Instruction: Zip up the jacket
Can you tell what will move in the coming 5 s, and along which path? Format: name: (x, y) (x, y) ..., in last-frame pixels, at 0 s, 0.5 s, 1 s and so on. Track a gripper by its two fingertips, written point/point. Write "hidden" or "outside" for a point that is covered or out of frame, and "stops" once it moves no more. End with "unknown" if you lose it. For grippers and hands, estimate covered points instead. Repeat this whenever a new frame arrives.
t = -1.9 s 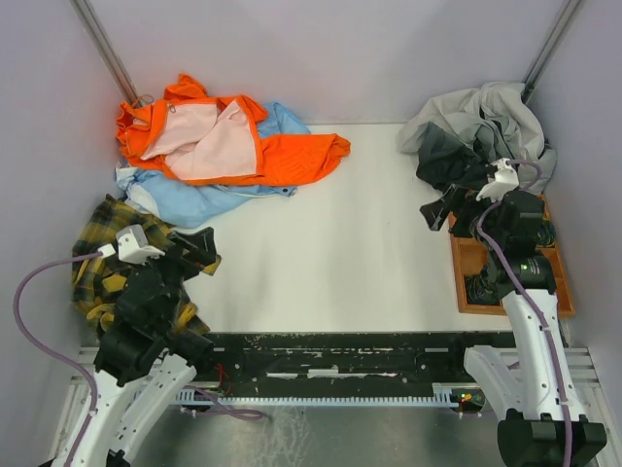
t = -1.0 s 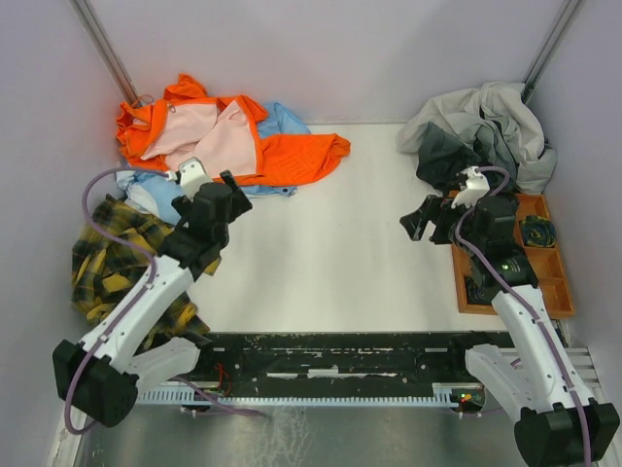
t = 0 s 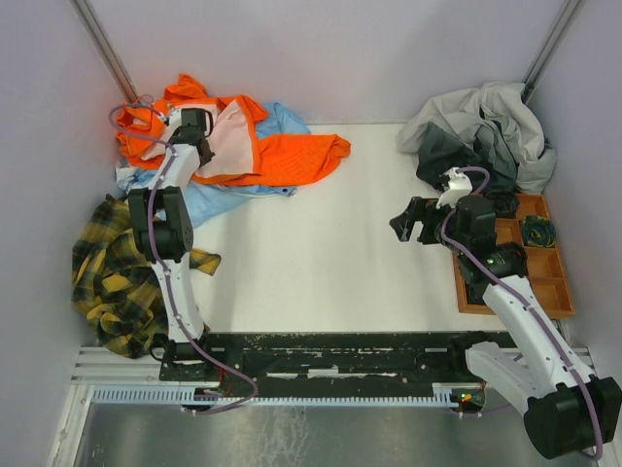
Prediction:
orange jacket with pink lining: (220, 139) (222, 139) (263, 155) (285, 184) (298, 200) (299, 201) (299, 201) (302, 197) (315, 200) (341, 224) (327, 234)
robot's left gripper: (199, 163)/(200, 163) (210, 106)/(212, 106) (324, 110)/(326, 110) (359, 232)/(365, 235) (277, 212)/(303, 210) (236, 212)/(256, 195) (252, 195)/(256, 190) (255, 146)/(255, 146) (302, 123)/(302, 123) (361, 168)/(361, 168) (290, 175)/(290, 175)
robot's right gripper: (392, 221)/(420, 219) (391, 222)/(419, 220) (395, 220)/(424, 220) (398, 219)/(428, 219) (380, 228)/(406, 226) (372, 233)/(397, 230) (371, 233)/(396, 229) (373, 230)/(398, 226) (380, 225)/(407, 222) (389, 224)/(418, 222) (383, 224)/(411, 220)

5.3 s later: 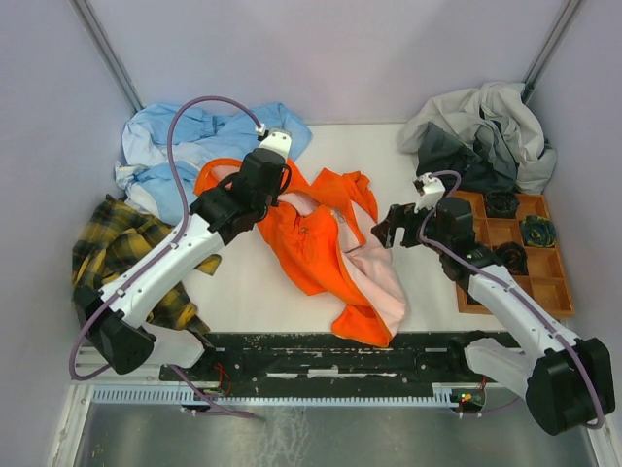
orange jacket with pink lining: (317, 238) (317, 238) (317, 238) (318, 239) (324, 241) (333, 238) (343, 228) (344, 194) (333, 206) (323, 224) (314, 236)
robot's left gripper: (266, 183)/(266, 183) (271, 192)/(271, 192) (275, 197)/(275, 197) (262, 210)/(283, 212) (252, 254)/(276, 250) (269, 262)/(289, 256) (287, 194)/(287, 194) (279, 112)/(279, 112) (265, 102)/(265, 102) (301, 143)/(305, 144) (283, 175)/(304, 176)
robot's right gripper: (373, 229)/(398, 223) (324, 221)/(342, 202) (301, 205)/(316, 188) (327, 192)/(327, 192) (369, 193)/(369, 193) (376, 209)/(376, 209) (397, 199)/(397, 199) (454, 155)/(454, 155) (468, 150)/(468, 150) (402, 202)/(402, 202) (358, 232)/(358, 232)

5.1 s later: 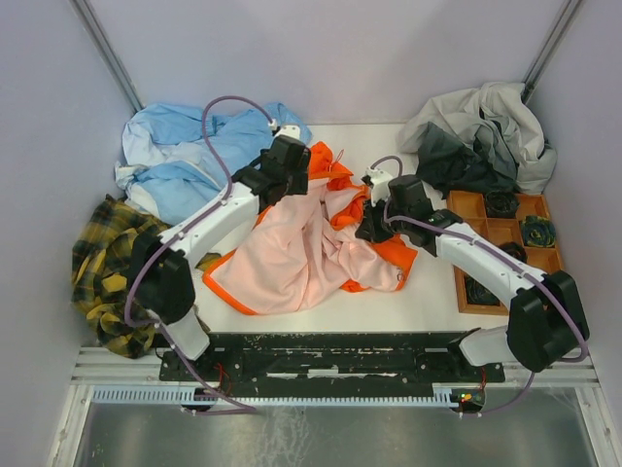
orange jacket with pink lining: (313, 237) (311, 237) (313, 235) (318, 224) (325, 203) (334, 190) (335, 216) (333, 225) stops
robot's left gripper: (277, 181)/(299, 182) (240, 252)/(265, 248) (258, 255)/(267, 252) (256, 204)/(256, 204) (238, 134)/(238, 134) (193, 103)/(193, 103) (271, 180)/(271, 180) (314, 246)/(320, 248) (278, 238)/(302, 237) (250, 247)/(270, 238) (274, 248)/(279, 246)
robot's right gripper: (357, 234)/(358, 233) (359, 241)/(360, 241) (358, 241)/(359, 241) (369, 237)/(370, 237) (422, 195)/(422, 195) (484, 136)/(484, 136) (401, 210)/(401, 210) (370, 251)/(372, 250) (363, 250)/(376, 247) (354, 252)/(372, 245) (359, 251)/(380, 244)

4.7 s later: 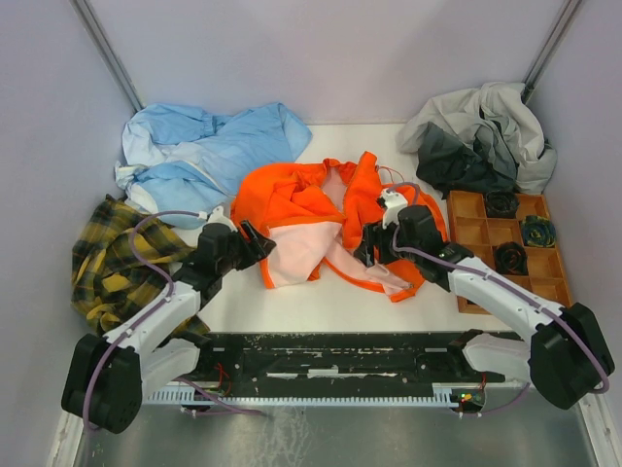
robot's left gripper: (259, 251)/(274, 243) (284, 252)/(287, 251) (317, 292)/(321, 293) (318, 310)/(331, 317) (310, 288)/(332, 298) (287, 269)/(311, 271) (264, 245)/(287, 240) (290, 256)/(313, 257) (296, 283)/(315, 285) (303, 286)/(321, 286) (307, 279)/(323, 280)
robot's right gripper: (355, 253)/(375, 245) (359, 250)/(380, 243) (359, 248)/(381, 241) (362, 253)/(386, 245) (370, 259)/(397, 251) (384, 264)/(415, 257) (349, 272)/(375, 263) (360, 266)/(387, 255) (371, 271)/(385, 265) (367, 265)/(367, 265) (346, 276)/(346, 276)

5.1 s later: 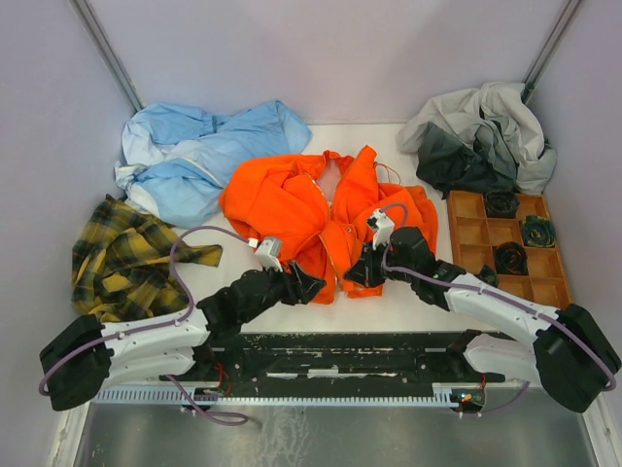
robot's left gripper: (309, 279)/(324, 281) (327, 277)/(339, 279) (337, 274)/(343, 276) (342, 273)/(342, 273) (344, 269)/(344, 269) (345, 270)/(345, 270) (345, 271)/(345, 271) (332, 265)/(343, 268) (317, 273)/(332, 283) (329, 277)/(339, 290) (342, 283)/(344, 286)
robot's right gripper: (345, 275)/(345, 275) (343, 277)/(343, 277) (342, 280)/(342, 280) (344, 288)/(351, 284) (342, 290)/(354, 283) (340, 287)/(349, 283) (339, 285)/(343, 283) (343, 280)/(343, 280) (347, 284)/(347, 284) stops

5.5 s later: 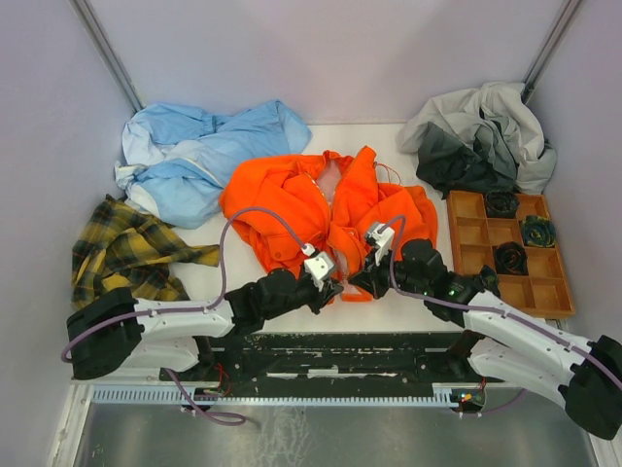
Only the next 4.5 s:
robot's left gripper: (340, 283)/(342, 286) (346, 286)/(348, 288) (336, 298)/(344, 305) (316, 288)/(332, 297) (311, 281)/(325, 287) (319, 288)/(333, 294) (318, 290)/(330, 294) (321, 289)/(333, 294) (322, 293)/(322, 293) (322, 276)/(322, 276)

